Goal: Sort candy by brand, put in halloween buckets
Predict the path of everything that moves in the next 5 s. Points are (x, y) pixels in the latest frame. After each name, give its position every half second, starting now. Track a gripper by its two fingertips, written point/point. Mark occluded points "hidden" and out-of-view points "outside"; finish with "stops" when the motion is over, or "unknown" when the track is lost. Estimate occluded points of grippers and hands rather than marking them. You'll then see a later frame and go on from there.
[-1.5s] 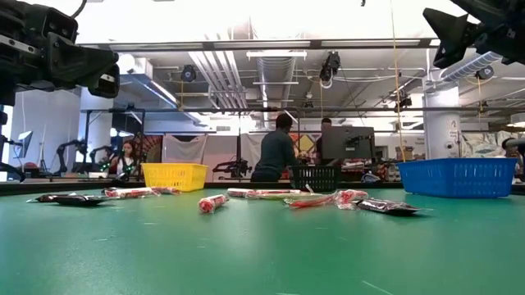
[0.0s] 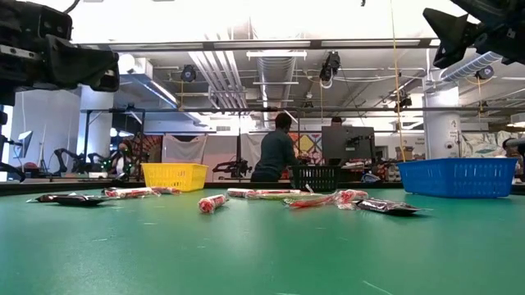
red and white Smarties roll: (130, 193) (130, 193) (130, 193) (130, 193) (130, 193) (130, 193) (130, 193) (130, 193) (130, 193) (131, 193) (142, 180)
robot's left gripper: (115, 58)/(115, 58) (118, 17)/(118, 17) (139, 41)/(139, 41) (151, 50)/(151, 50) (151, 102)/(151, 102) (150, 157)/(150, 157) (137, 175)/(142, 176) (139, 186)/(147, 188) (141, 191)/(146, 193) (146, 196)/(151, 198) (157, 191)/(158, 191)
robot's right gripper: (439, 3)/(420, 21) (435, 2)/(417, 25) (397, 50)/(394, 68) (379, 59)/(381, 74) (373, 82)/(377, 94) stops

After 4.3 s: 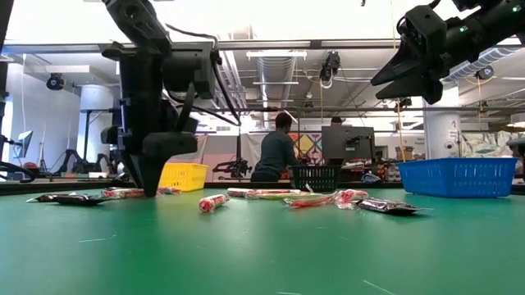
red and white Smarties roll: (130, 193) (131, 193) (158, 161) (171, 147) hidden hidden hidden hidden hidden hidden hidden
robot's left gripper: (146, 195)/(150, 197) (149, 196)/(150, 196) (179, 158)/(180, 158) (181, 132)/(182, 132) (182, 154)/(183, 154) (184, 147)/(190, 147) (210, 75)/(211, 71) (195, 34)/(191, 26) (196, 33)/(195, 26) (193, 39)/(192, 32) (193, 39)/(192, 33)
robot's right gripper: (372, 84)/(377, 96) (372, 84)/(377, 96) (372, 84)/(377, 96) (372, 84)/(377, 96) (372, 84)/(377, 96) (371, 82)/(375, 94) (357, 69)/(362, 88) (353, 105)/(354, 116) (376, 130)/(390, 136) (374, 172)/(395, 174) (367, 197)/(390, 200)

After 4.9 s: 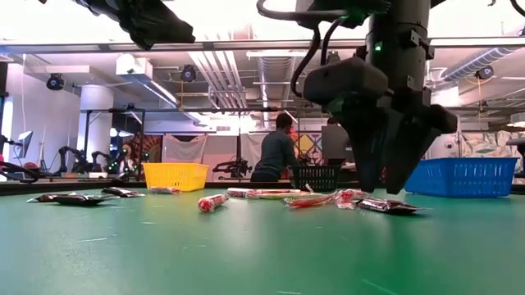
brown Hershey's chocolate bar: (387, 206) (388, 206) (384, 203) (377, 203) (372, 203) (372, 203) (367, 202) (360, 193) (369, 150) (411, 135) (443, 153)
red and white Smarties roll: (345, 198) (345, 198) (338, 198) (333, 199) (330, 199) stops
robot's left gripper: (193, 39)/(192, 32) (193, 39)/(192, 33) (193, 39)/(192, 33) (193, 40)/(192, 33) (194, 39)/(193, 33) (196, 44)/(195, 38) (199, 47)/(199, 42) (199, 46)/(199, 41) (200, 48)/(199, 42) (201, 44)/(201, 39) (202, 43)/(202, 38)
robot's right gripper: (369, 193)/(392, 195) (370, 212)/(393, 216) (382, 233)/(388, 234) (365, 192)/(367, 193) (378, 146)/(378, 146) (363, 183)/(363, 181) (365, 217)/(373, 208) (375, 242)/(379, 237) (376, 169)/(377, 168) (423, 144)/(425, 143) (451, 153)/(455, 151)

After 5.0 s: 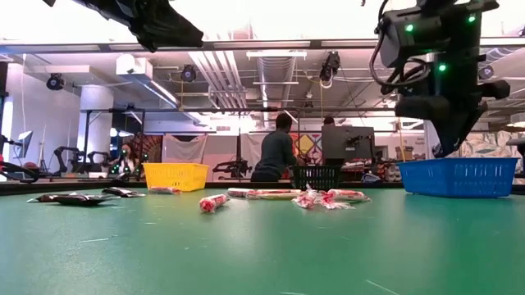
red and white Smarties roll: (241, 193) (241, 193) (241, 193) (242, 193) (242, 193) (238, 181) (225, 152) (206, 132) (180, 143) hidden hidden
robot's left gripper: (202, 43)/(202, 38) (202, 44)/(202, 38) (213, 85)/(210, 82) (238, 152)/(230, 155) (244, 181)/(235, 184) (243, 197)/(236, 199) (237, 178)/(235, 179) (199, 130)/(199, 130) (181, 146)/(182, 146) (173, 148)/(178, 147) (194, 104)/(195, 100)
robot's right gripper: (451, 153)/(455, 151) (440, 153)/(453, 147) (377, 119)/(385, 119) (371, 115)/(379, 116) (372, 115)/(379, 116) (372, 116)/(379, 117) (372, 116)/(380, 117) (373, 118)/(380, 119) (370, 120)/(377, 120) (369, 119)/(376, 120) (347, 101)/(352, 106)

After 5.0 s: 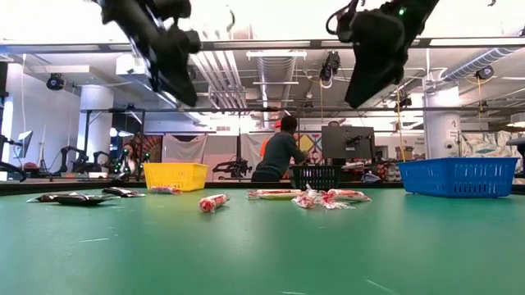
green wrapped candy stick: (285, 196) (285, 196) (285, 196) (286, 196) (294, 177) (308, 147) (317, 122) (321, 145) (308, 148) hidden hidden
robot's left gripper: (194, 104)/(195, 100) (175, 61)/(169, 52) (171, 53)/(164, 43) (175, 55)/(169, 47) (178, 57)/(173, 50) (180, 59)/(177, 53) (181, 61)/(179, 56) (181, 61)/(180, 57) (182, 61)/(181, 57) (182, 62)/(181, 57) (147, 82)/(139, 71)
robot's right gripper: (347, 101)/(352, 106) (326, 120)/(328, 123) (325, 182)/(323, 177) (319, 204)/(318, 198) (320, 202)/(320, 202) (330, 151)/(330, 151) (331, 129)/(331, 129) (330, 149)/(331, 149) (318, 152)/(319, 152) (316, 155)/(320, 155) (306, 119)/(315, 122)

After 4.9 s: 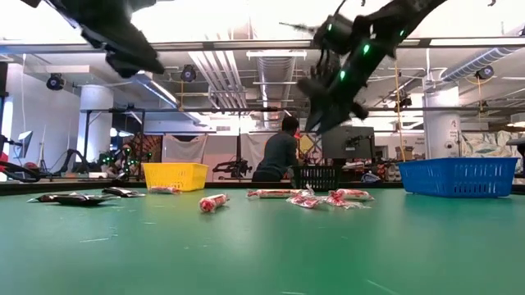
brown Hershey's chocolate bar: (80, 200) (80, 200) (82, 200) (95, 200) (112, 201) (116, 201) (116, 201) (119, 196) (124, 188) (134, 165) (150, 121)
robot's left gripper: (160, 71)/(154, 60) (103, 166)/(83, 160) (101, 202)/(72, 209) (95, 204)/(86, 207) (142, 144)/(138, 144) (123, 139)/(118, 136) (132, 176)/(119, 182) (116, 213)/(106, 223) (117, 212)/(113, 215) (144, 155)/(140, 153) (161, 103)/(155, 93)
robot's right gripper: (307, 130)/(317, 132) (309, 89)/(316, 94) (310, 93)/(317, 97) (310, 101)/(318, 105) (308, 105)/(312, 107) (312, 112)/(314, 115) (313, 110)/(314, 113) (308, 101)/(310, 105) (305, 97)/(307, 102) (284, 96)/(283, 97) (208, 96)/(209, 90)

